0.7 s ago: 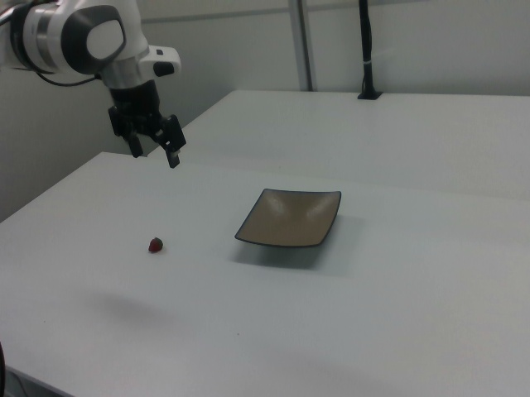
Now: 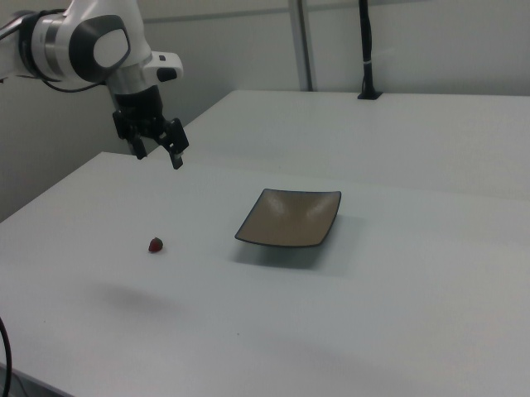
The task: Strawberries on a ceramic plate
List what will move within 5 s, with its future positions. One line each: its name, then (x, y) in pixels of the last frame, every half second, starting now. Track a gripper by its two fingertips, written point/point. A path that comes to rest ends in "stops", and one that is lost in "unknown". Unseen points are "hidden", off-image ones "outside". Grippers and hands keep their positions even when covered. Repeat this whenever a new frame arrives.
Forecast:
small red strawberry: (156, 246) (156, 246) (156, 246) (156, 246) (156, 246) (157, 241) (158, 234) (160, 226) (180, 209) (214, 196) (261, 199)
gripper: (178, 167)/(144, 158) (148, 160)/(116, 153) (140, 181)/(111, 176) (155, 204)/(127, 200) (163, 227)/(134, 225) (170, 244)/(140, 243) (165, 247)/(150, 247) (167, 237)/(156, 236) (182, 205)/(171, 204) (226, 199)/(212, 199) (280, 203)/(266, 203)

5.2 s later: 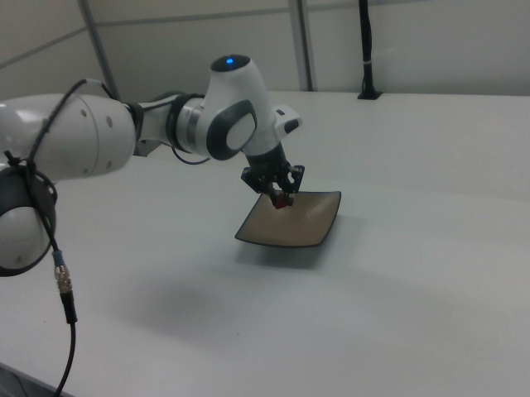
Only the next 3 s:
small red strawberry: (281, 201) (285, 212) (288, 222) stops
gripper: (291, 203)/(279, 204) (299, 214)/(287, 215) (304, 208)/(275, 208) (274, 198)/(237, 196) (219, 174)/(181, 168) (171, 161)/(133, 157) (180, 161)/(143, 156)

